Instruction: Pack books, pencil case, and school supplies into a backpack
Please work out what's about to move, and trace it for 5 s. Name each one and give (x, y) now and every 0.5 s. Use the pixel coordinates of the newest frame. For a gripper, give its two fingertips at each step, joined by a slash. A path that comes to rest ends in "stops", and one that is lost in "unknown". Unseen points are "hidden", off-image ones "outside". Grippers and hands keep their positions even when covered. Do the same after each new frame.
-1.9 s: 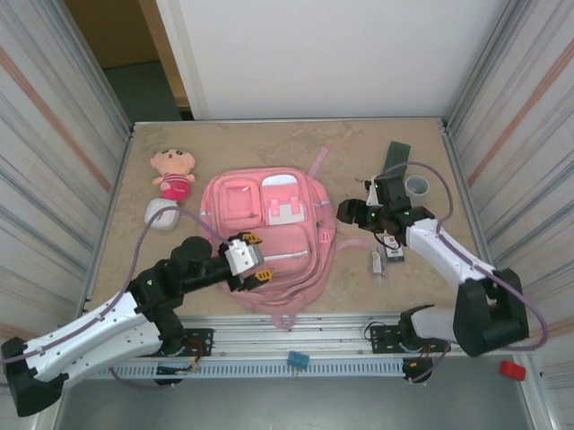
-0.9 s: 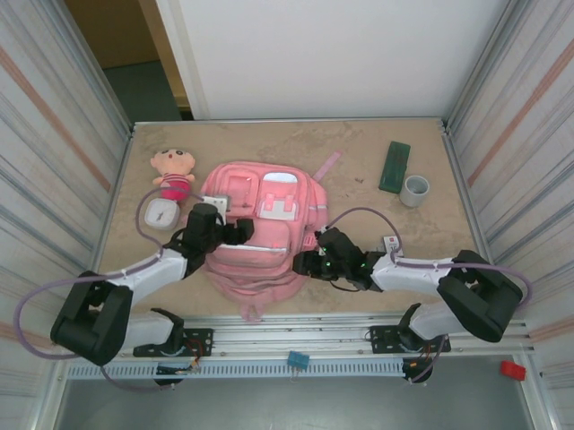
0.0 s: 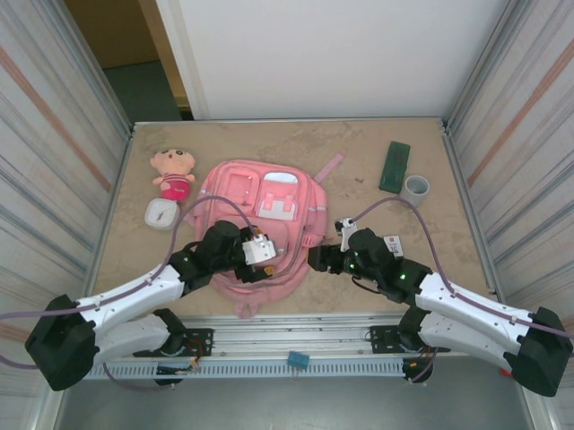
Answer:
robot's left gripper: (263, 236)/(272, 265) (262, 240)/(268, 267) (261, 241)/(262, 243) (251, 243)/(252, 245) (250, 240)/(251, 242) (251, 238)/(252, 240) (252, 238)/(253, 240) (255, 230)/(256, 232) (256, 226)/(258, 227) stops
robot's right gripper: (307, 252)/(323, 250) (308, 251)/(323, 248) (310, 244)/(326, 242) (295, 225)/(310, 220) (289, 228)/(299, 224) (294, 230)/(298, 229) (301, 222)/(301, 222) (297, 230)/(297, 230) (281, 245)/(283, 244) (283, 245)/(286, 244) (272, 251)/(273, 251)

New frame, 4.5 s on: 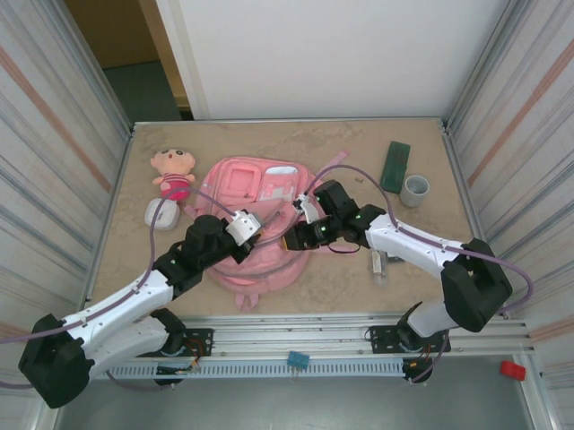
robot's left gripper: (257, 224)/(259, 225) (258, 223)/(260, 224) (259, 226)/(260, 227) (262, 229)/(263, 230) (259, 220)/(267, 232) (244, 251)/(255, 255) (247, 261)/(262, 262) (256, 257)/(272, 259) (258, 259)/(269, 260) (261, 262)/(262, 262) (247, 264)/(248, 264)
robot's right gripper: (283, 245)/(286, 244) (272, 251)/(272, 251) (288, 238)/(299, 241) (281, 225)/(290, 235) (269, 224)/(277, 236) (268, 229)/(273, 235) (267, 231)/(272, 237) (267, 233)/(273, 239) (268, 233)/(273, 238) (269, 233)/(273, 237) (292, 219)/(296, 225)

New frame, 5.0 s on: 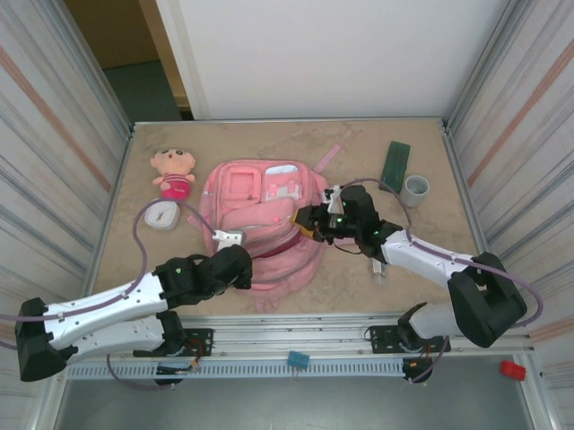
pink backpack: (264, 227) (265, 227) (265, 226) (271, 223) (272, 222) (273, 221) (275, 219) (277, 221) (275, 219) (268, 206) (267, 204)
robot's left gripper: (247, 264)/(248, 264) (261, 259)/(262, 259) (256, 258)/(257, 258) (252, 257)/(253, 257) (255, 257)/(256, 257) (260, 253)/(261, 253) (256, 251)/(257, 251) (230, 233)/(231, 233) (214, 222)/(227, 220) (198, 232)/(212, 226) (202, 244)/(215, 237)
robot's right gripper: (291, 219)/(296, 225) (276, 235)/(285, 244) (283, 233)/(286, 236) (285, 224)/(295, 234) (282, 232)/(285, 234) (286, 225)/(296, 234) (272, 234)/(274, 236) (274, 221)/(276, 222) (272, 218)/(274, 219) (262, 214)/(264, 215) (261, 222)/(262, 223)

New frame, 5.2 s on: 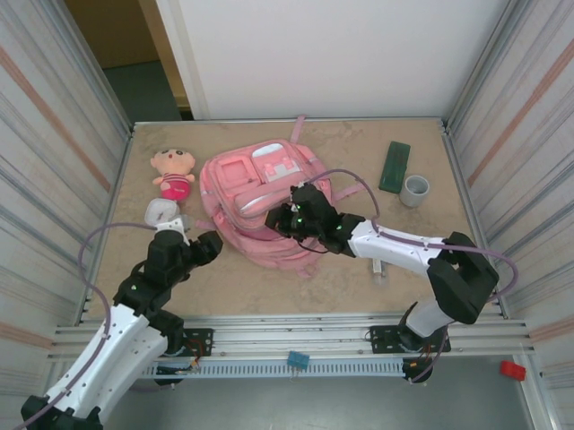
pink backpack: (267, 204) (275, 211) (283, 217) (277, 217) (271, 217) stops
robot's left gripper: (200, 242)/(217, 235) (190, 231)/(203, 220) (211, 231)/(222, 226) (216, 230)/(228, 225) (208, 223)/(219, 215) (219, 221)/(233, 215) (253, 230)/(271, 229) (254, 230)/(273, 229) stops
robot's right gripper: (265, 221)/(266, 222) (282, 222)/(283, 222) (297, 224)/(298, 224) (284, 223)/(285, 223) (251, 228)/(257, 229) (267, 224)/(285, 224) (363, 228)/(387, 235) (369, 246)/(393, 255) (363, 256)/(385, 262) (355, 261)/(378, 266) (362, 242)/(386, 248)

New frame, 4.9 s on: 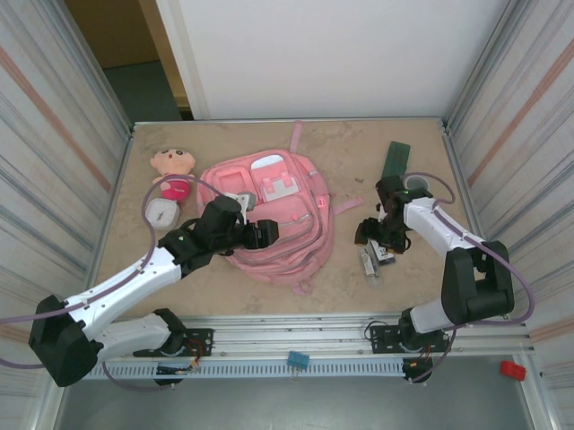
pink backpack: (267, 218) (267, 218) (267, 218) (267, 218) (267, 218) (267, 218) (268, 217) (272, 220) (276, 223) stops
small clear case with white label: (370, 267) (370, 268) (366, 267) (361, 266) (360, 266) (359, 266) (360, 255) (340, 251) (308, 247) (279, 242) (270, 234)
robot's left gripper: (257, 229)/(277, 228) (257, 229)/(277, 228) (257, 229)/(277, 228) (258, 230)/(278, 229) (257, 229)/(277, 232) (258, 231)/(277, 248) (274, 235)/(276, 238) (276, 214)/(277, 214) (277, 207)/(278, 208) (269, 203)/(270, 204) (270, 203)/(271, 204)
robot's right gripper: (360, 244)/(384, 250) (352, 261)/(375, 264) (350, 268)/(375, 270) (341, 270)/(367, 271) (343, 265)/(367, 267) (348, 264)/(363, 266) (353, 243)/(367, 246) (342, 239)/(354, 245) (296, 227)/(310, 240) (286, 248)/(297, 256) (255, 240)/(259, 243)

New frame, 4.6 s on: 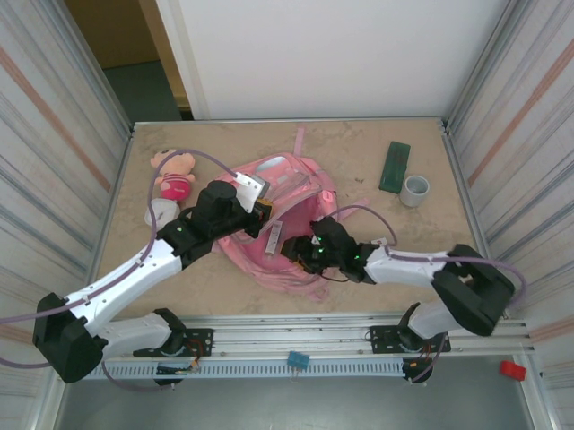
small clear case with white label: (274, 241) (269, 233) (265, 225) stops
dark green pencil case: (395, 167) (395, 167) (395, 167) (395, 167) (395, 167) (395, 167) (391, 169) (380, 194) (378, 200) (378, 200) (364, 205)
robot's right gripper: (280, 252)/(290, 259) (249, 233)/(253, 237) (271, 238)/(279, 243) (323, 213)/(342, 220) (364, 178)/(385, 184) (369, 174)/(389, 180) (367, 174)/(386, 179) (348, 207)/(372, 209) (364, 199)/(391, 204) (367, 204)/(386, 208) (363, 196)/(383, 202)

